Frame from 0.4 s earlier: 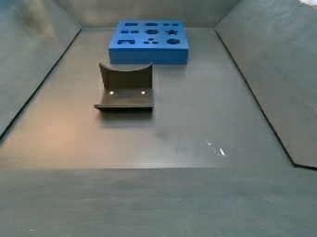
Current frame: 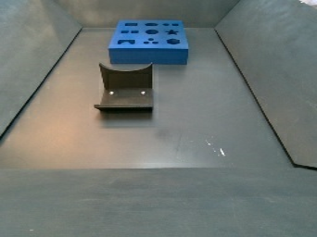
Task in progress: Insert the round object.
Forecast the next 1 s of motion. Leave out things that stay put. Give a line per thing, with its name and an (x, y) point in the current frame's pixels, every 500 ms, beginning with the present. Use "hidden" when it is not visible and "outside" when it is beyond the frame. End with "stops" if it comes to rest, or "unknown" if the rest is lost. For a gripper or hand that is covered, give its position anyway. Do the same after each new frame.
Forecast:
brown cylindrical peg: hidden (160, 3) (153, 13)

